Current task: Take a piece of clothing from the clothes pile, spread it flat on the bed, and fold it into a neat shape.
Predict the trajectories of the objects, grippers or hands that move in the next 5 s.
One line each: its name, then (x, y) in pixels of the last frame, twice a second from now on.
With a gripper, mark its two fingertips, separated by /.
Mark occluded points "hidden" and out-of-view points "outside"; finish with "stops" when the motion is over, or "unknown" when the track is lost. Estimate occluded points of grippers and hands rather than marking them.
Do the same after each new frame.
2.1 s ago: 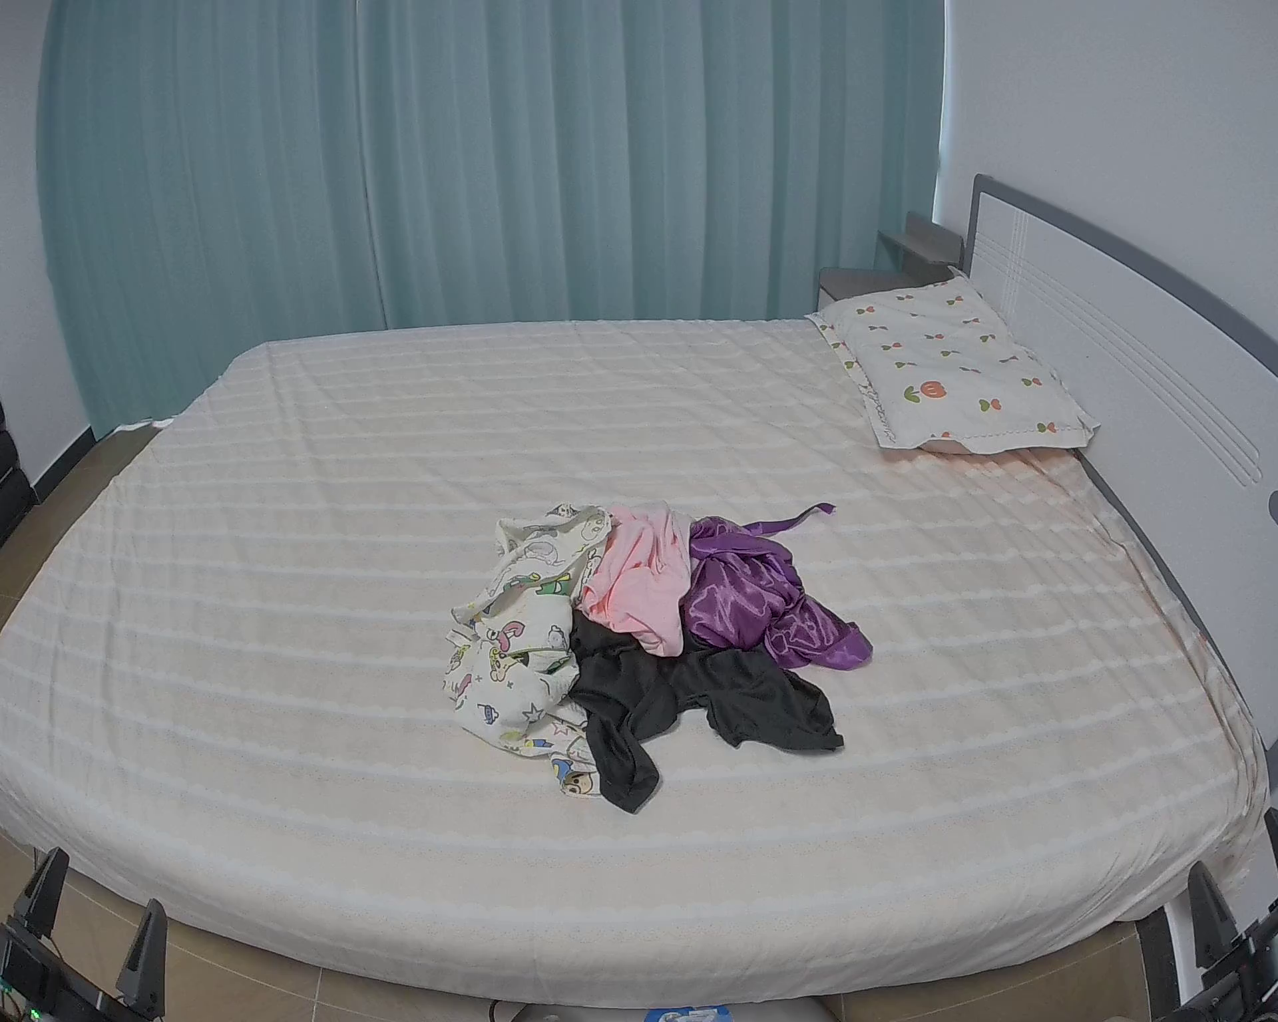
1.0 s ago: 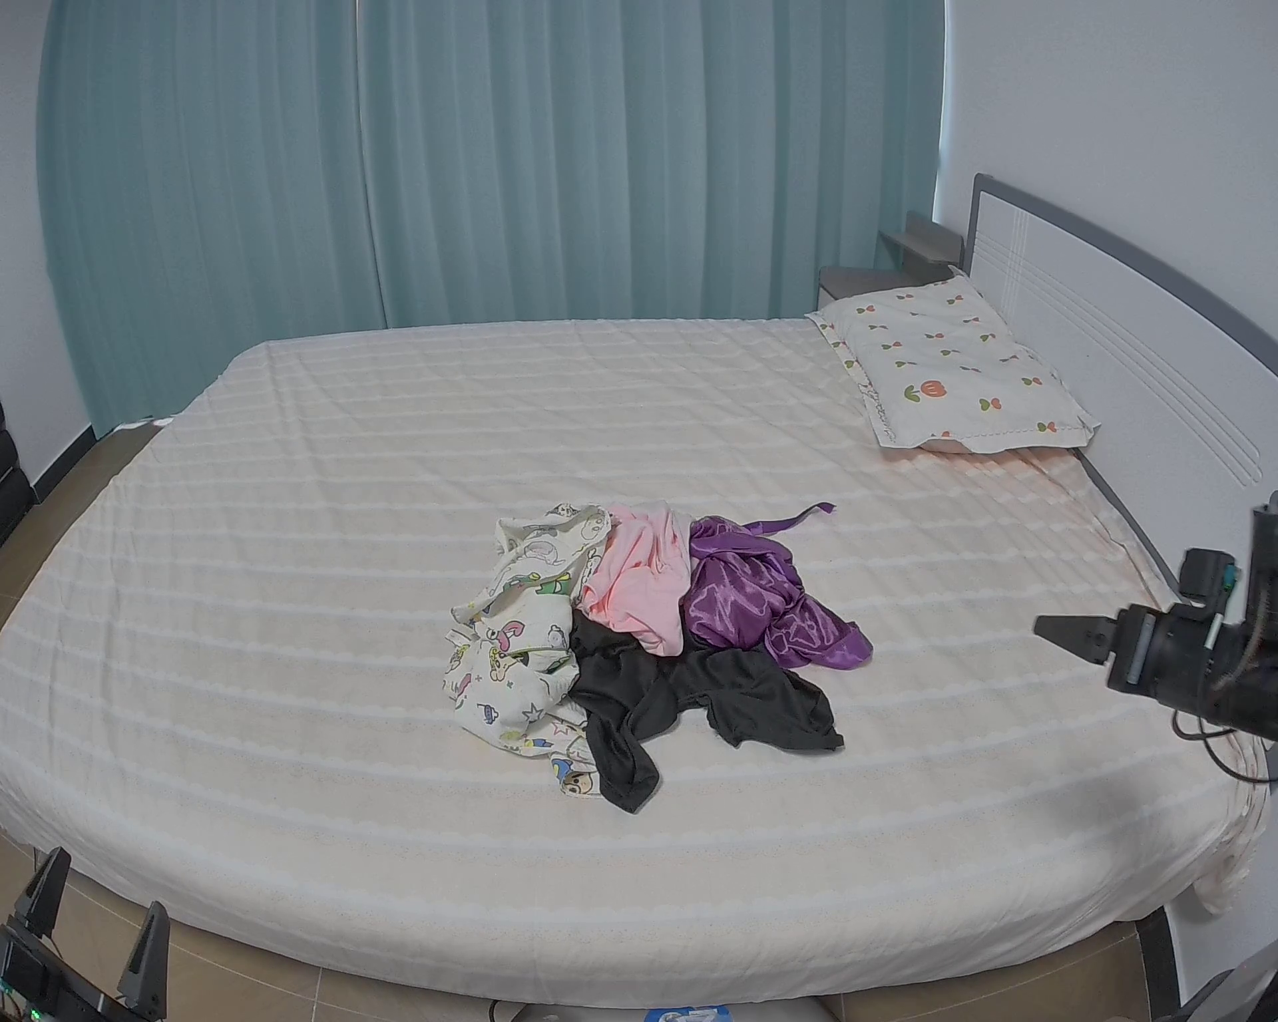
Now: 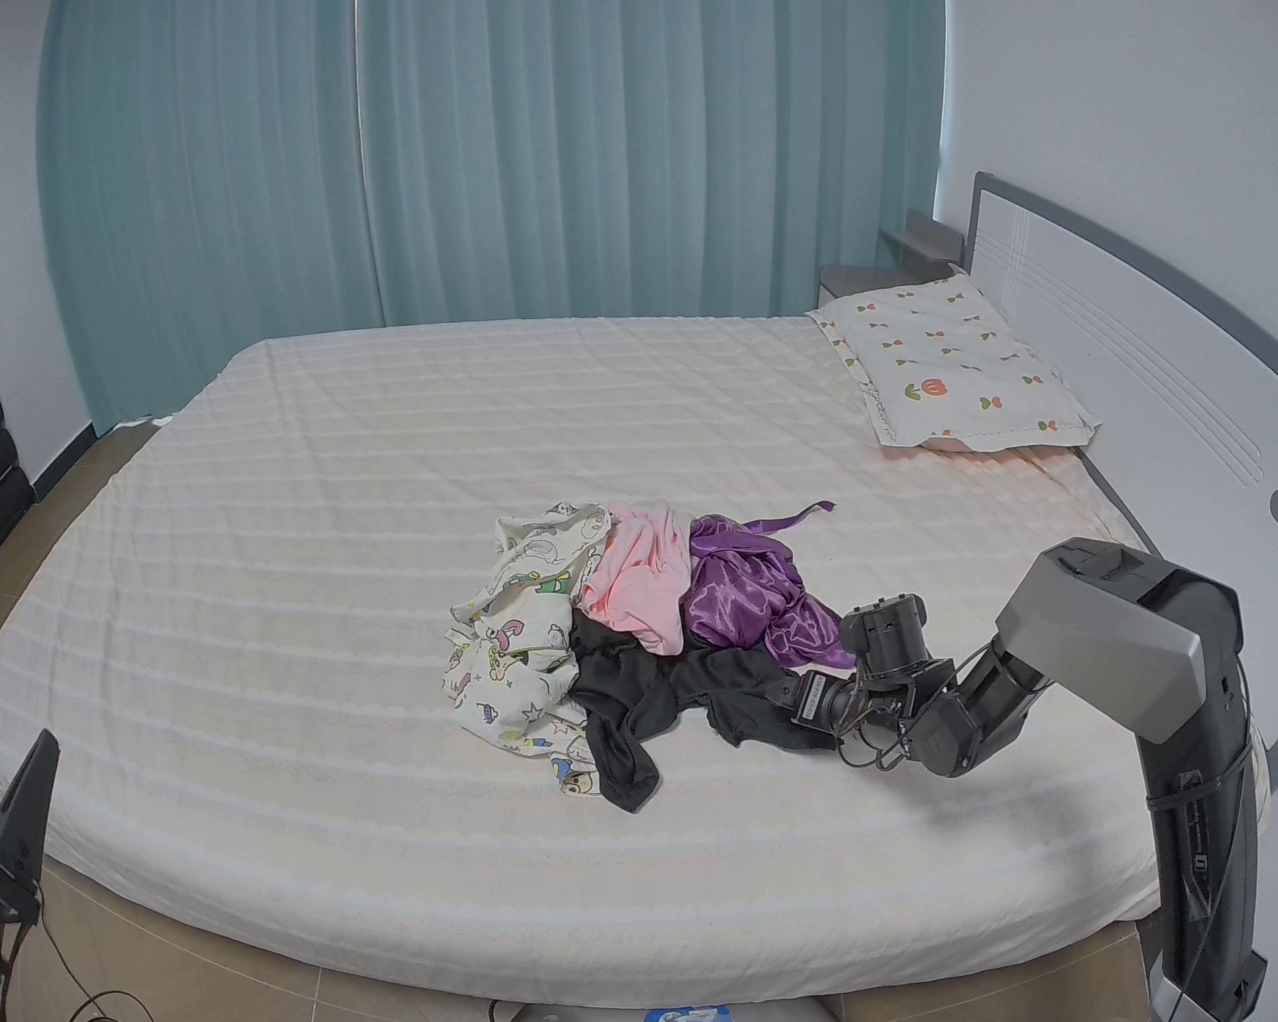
black T-shirt: (683, 693) (679, 695) (691, 691) (730, 689) (757, 705) stops
robot's left gripper: outside/(55, 725) (49, 692)/(119, 703) (95, 684)/(173, 698) (235, 710)/(331, 736) (422, 776)/(535, 794) (552, 795)/(657, 791) (550, 800)/(647, 791) (587, 773)/(677, 755) (607, 781)/(666, 768) (611, 781)/(617, 779) (571, 771)/(582, 768)
robot's right gripper: (772, 686)/(847, 710) (781, 713)/(797, 717) (816, 693)/(820, 696) (918, 691)/(922, 694) (976, 697)/(979, 701) stops

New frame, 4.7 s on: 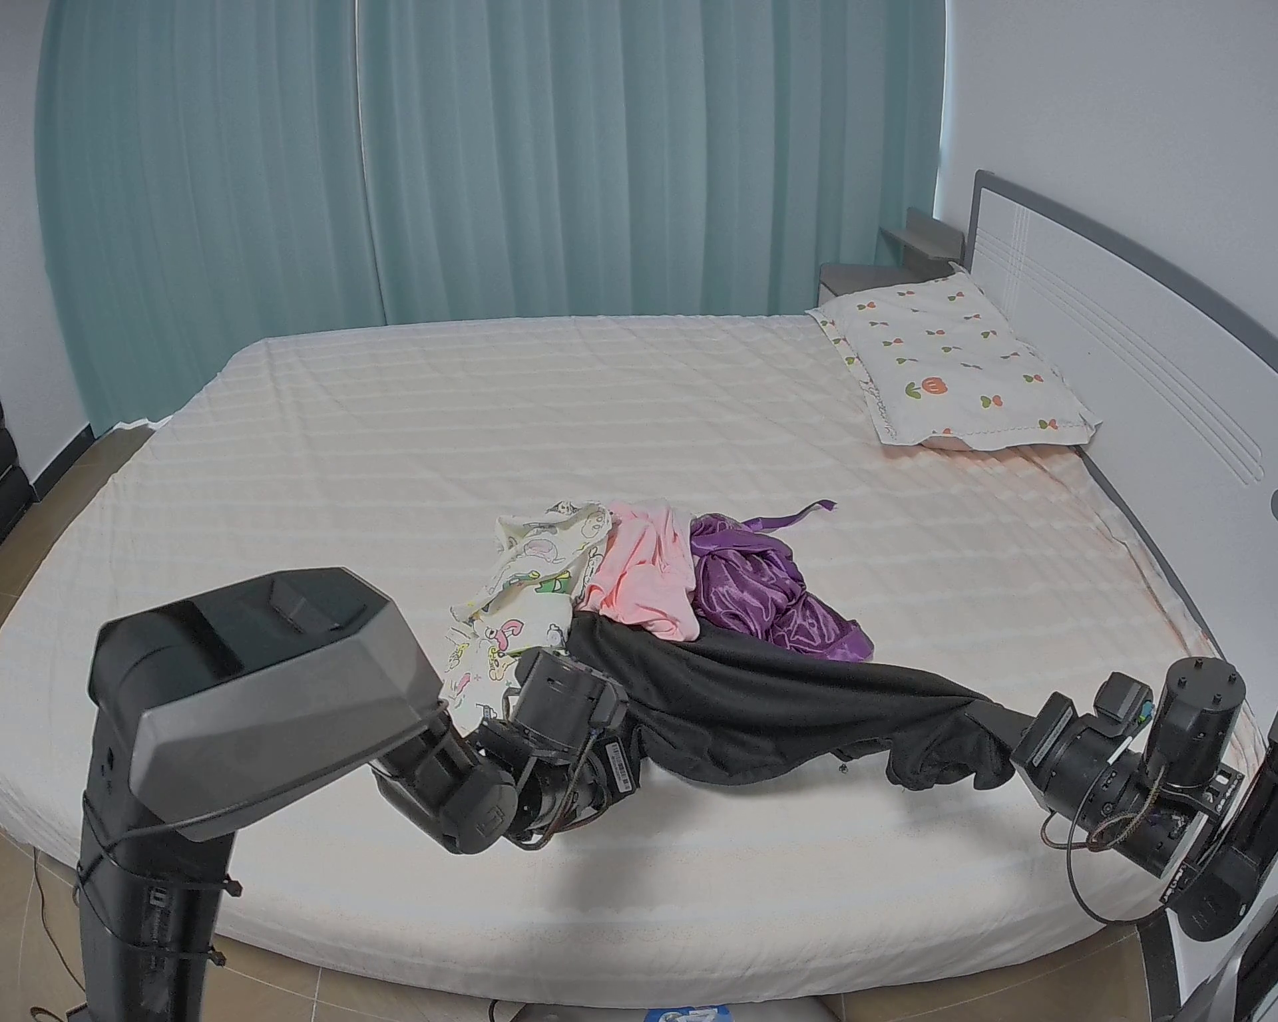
black T-shirt: (759, 713) (759, 715) (759, 718) (756, 716) (753, 713) (765, 627) (731, 613) (718, 684) (708, 732) (706, 735) (709, 717)
robot's left gripper: (594, 768)/(601, 766) (545, 801)/(614, 784) (567, 809)/(659, 784) (594, 811)/(602, 809) (592, 757)/(599, 754) (552, 552)/(559, 546) (464, 464)/(470, 457) (523, 614)/(530, 608) (543, 695)/(550, 691) (542, 717)/(549, 713) (525, 700)/(531, 695)
robot's right gripper: (978, 703)/(980, 706) (979, 701)/(981, 705) (979, 701)/(981, 705) (979, 702)/(981, 706) (971, 682)/(973, 685) (965, 448)/(966, 453) (929, 396)/(931, 400) (861, 509)/(863, 513) (853, 593)/(855, 596) (854, 631)/(857, 634) (852, 617)/(854, 621)

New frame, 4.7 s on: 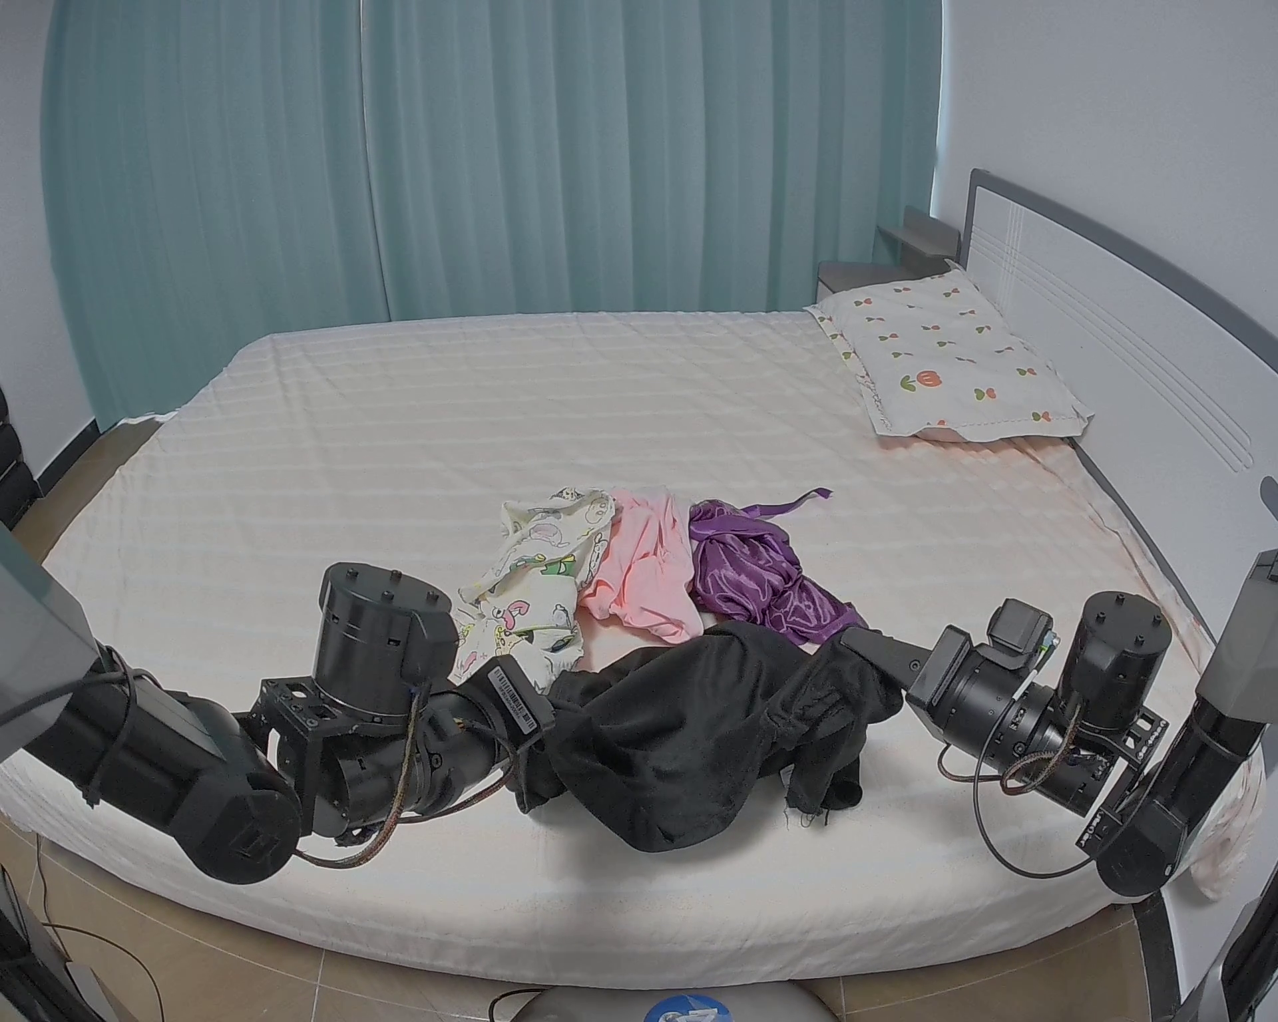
black T-shirt: (707, 729) (710, 709) (713, 690) (713, 667) (703, 659) (701, 677) (719, 686) (737, 695) (755, 705) (795, 655) (755, 677)
robot's left gripper: (541, 712)/(547, 707) (518, 694)/(524, 688) (490, 661)/(496, 655) (457, 629)/(463, 622) (425, 602)/(430, 595) (431, 606)/(436, 600) (447, 628)/(453, 622) (460, 654)/(465, 648) (478, 674)/(484, 667) (432, 553)/(438, 544) (447, 494)/(452, 486)
robot's right gripper: (854, 628)/(856, 632) (847, 603)/(850, 606) (799, 540)/(801, 543) (760, 468)/(763, 471) (763, 427)/(766, 430) (708, 480)/(712, 482) (710, 497)/(714, 499) (764, 524)/(768, 526) (863, 515)/(865, 516) (1079, 192)/(1074, 200) (954, 195)/(955, 200)

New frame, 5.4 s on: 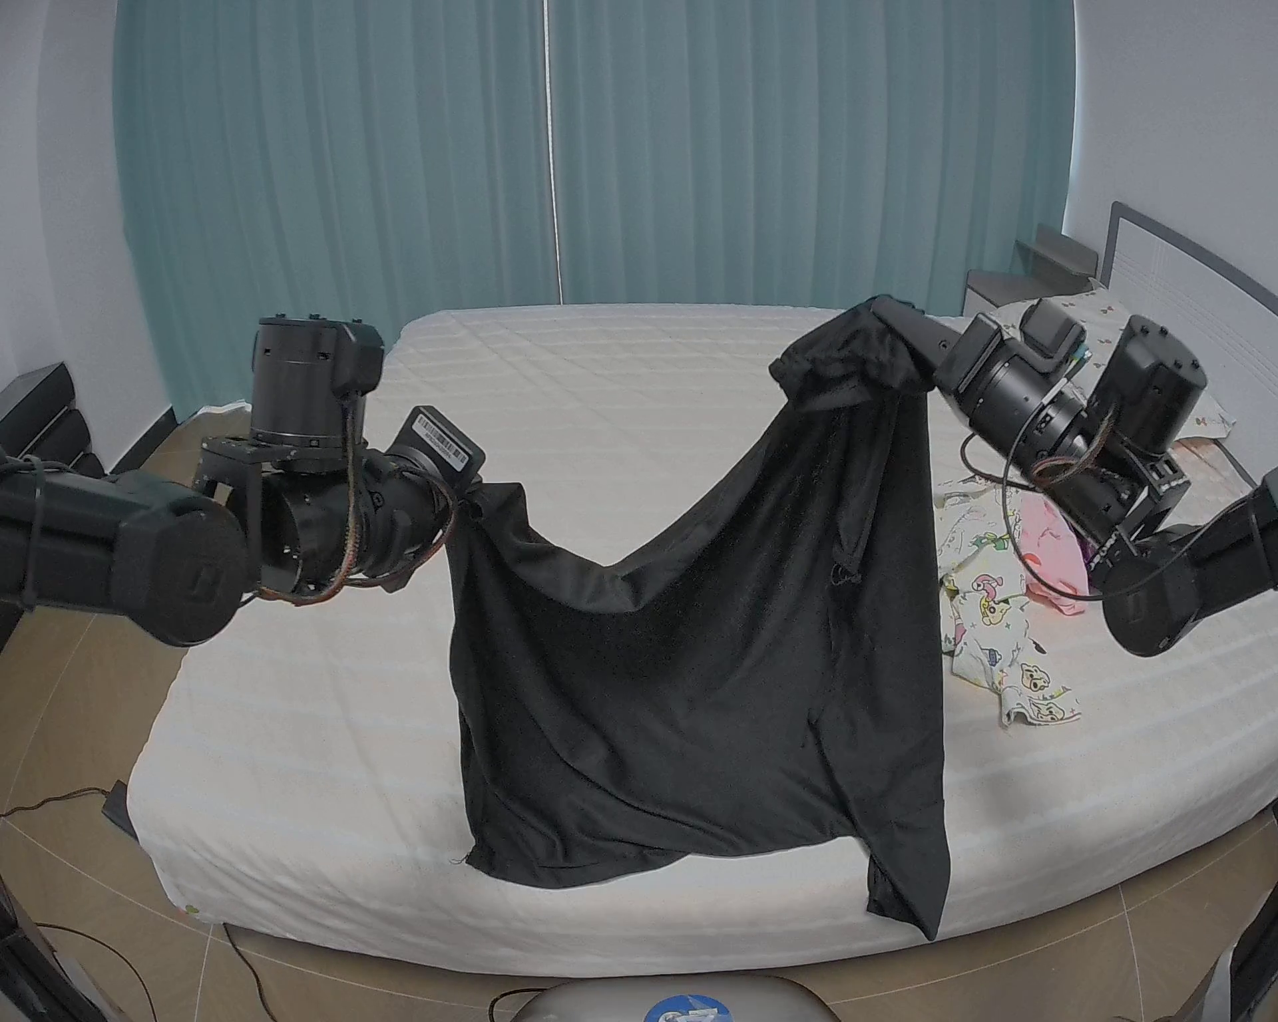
black T-shirt: (723, 669) (708, 734) (699, 763) (693, 778) (702, 767) (704, 770) stops
robot's left gripper: (472, 491)/(477, 484) (517, 546)/(526, 535) (473, 603)/(531, 532) (443, 659)/(498, 586) (362, 649)/(388, 548) (338, 646)/(356, 543) (354, 676)/(374, 575) (362, 687)/(383, 587) (372, 697)/(395, 597) (378, 716)/(409, 620) (381, 718)/(413, 622)
robot's right gripper: (875, 315)/(878, 319) (844, 423)/(851, 428) (828, 488)/(884, 526) (858, 508)/(916, 540) (891, 450)/(943, 499) (886, 465)/(941, 513) (863, 558)/(916, 610) (918, 492)/(955, 569) (883, 568)/(943, 624) (812, 731)/(898, 736) (789, 755)/(869, 752)

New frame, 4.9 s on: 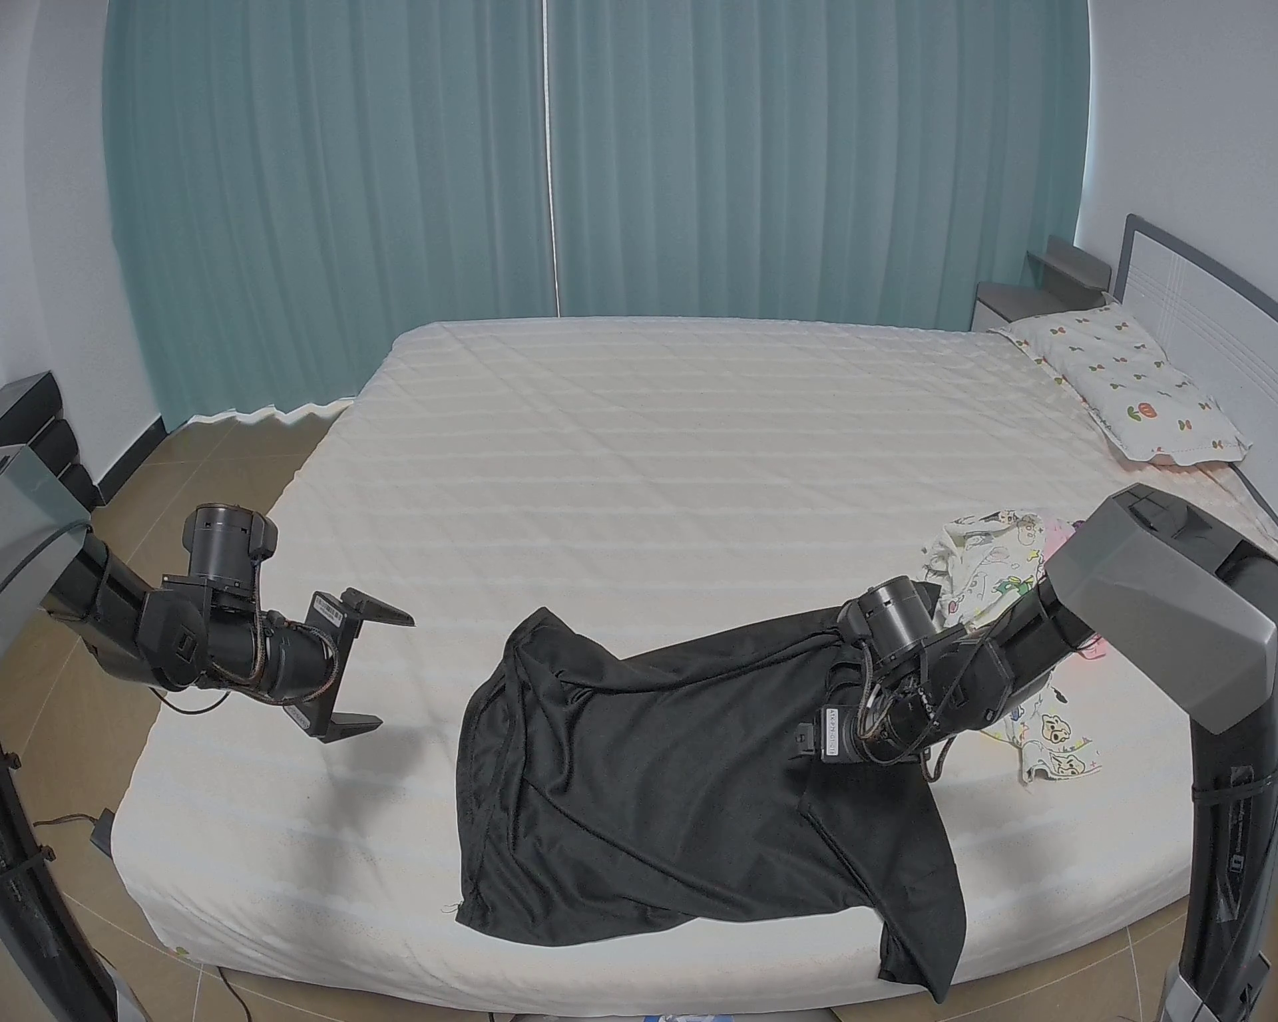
black T-shirt: (699, 778) (699, 778) (699, 778) (699, 778) (699, 778) (699, 776) (699, 774) (699, 774) (702, 774) (710, 775) (739, 780)
robot's left gripper: (381, 718)/(413, 623) (382, 718)/(413, 623) (382, 719)/(413, 624) (383, 721)/(413, 626) (391, 723)/(421, 628) (399, 715)/(426, 621) (402, 718)/(430, 625) (426, 750)/(473, 667) (429, 756)/(478, 674) (431, 767)/(483, 688) (422, 822)/(495, 762)
robot's right gripper: (790, 749)/(877, 749) (851, 774)/(855, 774) (896, 745)/(905, 744) (762, 735)/(850, 739) (767, 765)/(844, 766) (825, 760)/(829, 760) (863, 735)/(877, 736) (797, 763)/(883, 765) (862, 793)/(867, 793) (984, 775)/(988, 775) (1073, 770)/(1077, 771)

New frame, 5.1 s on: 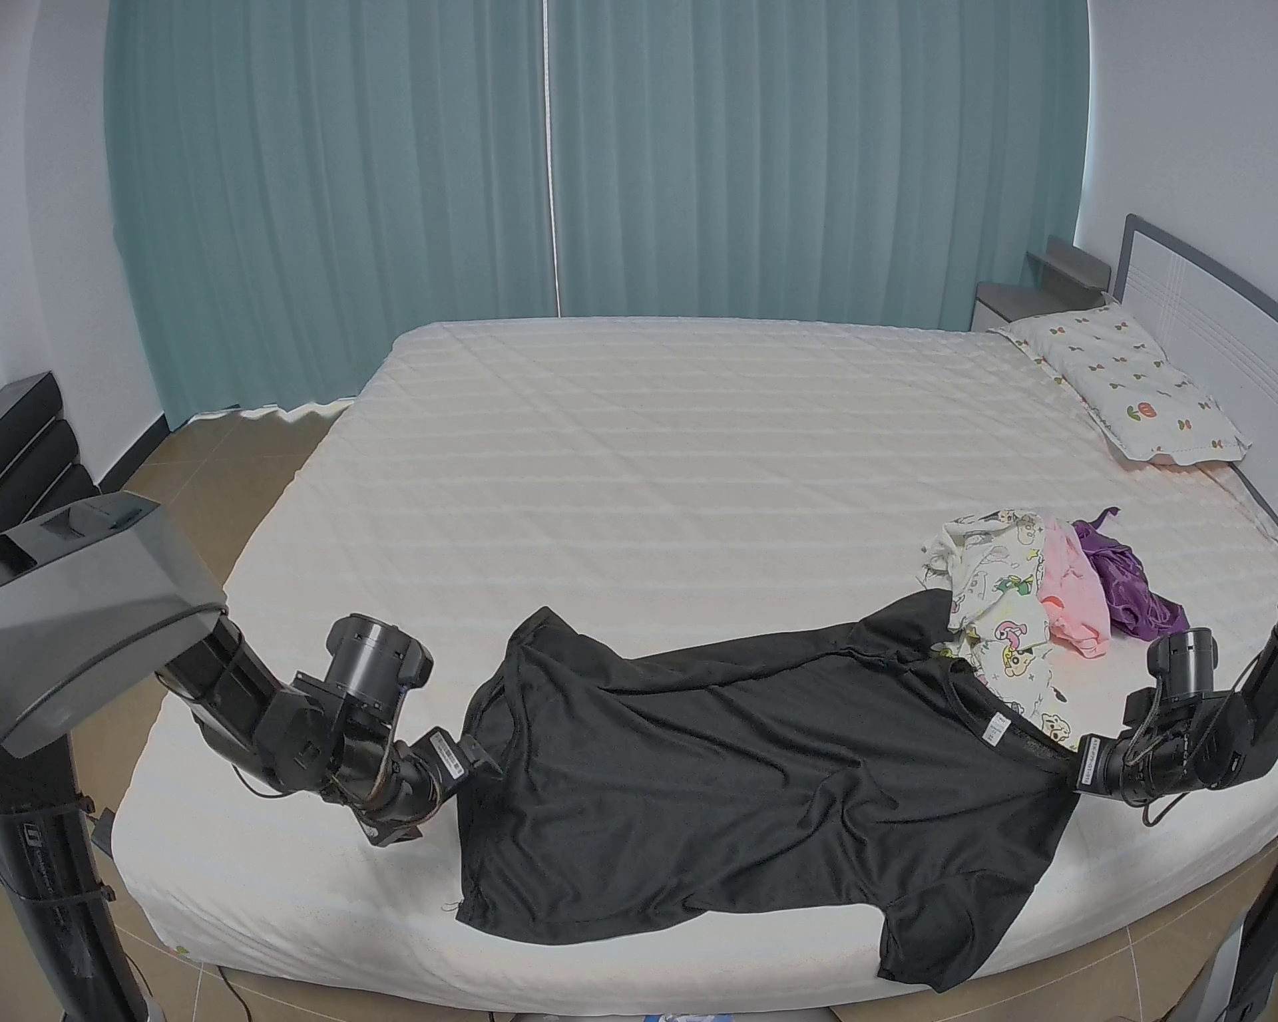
black T-shirt: (745, 781) (745, 782) (736, 788) (728, 793) (719, 798) (705, 808) (701, 808) (701, 808) (701, 808) (695, 804) (687, 799)
robot's left gripper: (422, 836)/(500, 782) (433, 884)/(524, 850) (472, 896)/(480, 895) (366, 923)/(372, 923) (345, 923)/(355, 923) (326, 866)/(418, 844) (359, 749)/(445, 710) (441, 681)/(511, 630) (467, 686)/(535, 639) (465, 684)/(533, 640) (469, 663)/(472, 661)
robot's right gripper: (1074, 776)/(1077, 777) (1069, 787)/(1072, 788) (1067, 786)/(1070, 787) (1064, 774)/(1068, 775) (1063, 766)/(1075, 769) (1051, 708)/(1107, 743) (1011, 667)/(1059, 721) (987, 675)/(1030, 732) (981, 699)/(1024, 754) (980, 701)/(1024, 756) (963, 684)/(1008, 736)

